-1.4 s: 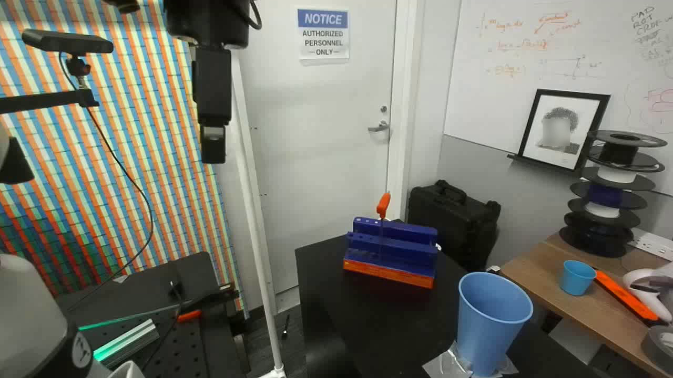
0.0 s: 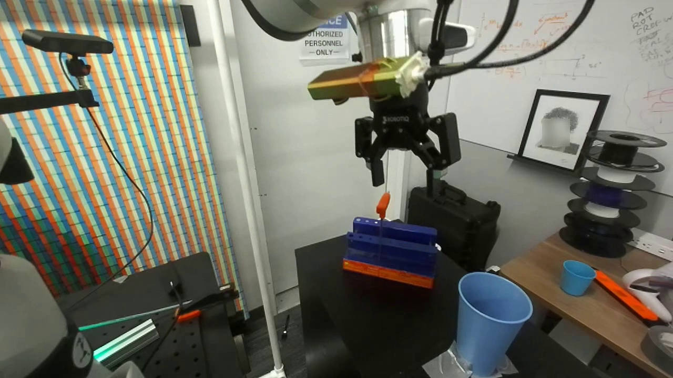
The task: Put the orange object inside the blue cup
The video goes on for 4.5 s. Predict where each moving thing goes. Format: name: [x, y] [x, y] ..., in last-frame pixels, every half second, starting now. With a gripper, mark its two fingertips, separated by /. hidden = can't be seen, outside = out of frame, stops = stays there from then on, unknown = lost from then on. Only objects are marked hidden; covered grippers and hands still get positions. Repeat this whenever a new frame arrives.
orange T-handle hex key: [382, 220] [382, 220] [382, 220] [381, 221] [381, 212] [375, 167] [440, 168] [491, 195] [478, 254] [469, 287]
gripper: [432, 195]/[380, 186] [420, 203]/[379, 193] [395, 209]/[362, 201] [387, 213]/[375, 211] [388, 203]/[378, 202] [381, 151]/[371, 151] [425, 105]/[412, 108] [507, 172]/[488, 171] [480, 231]/[467, 226] [481, 236]/[446, 217]

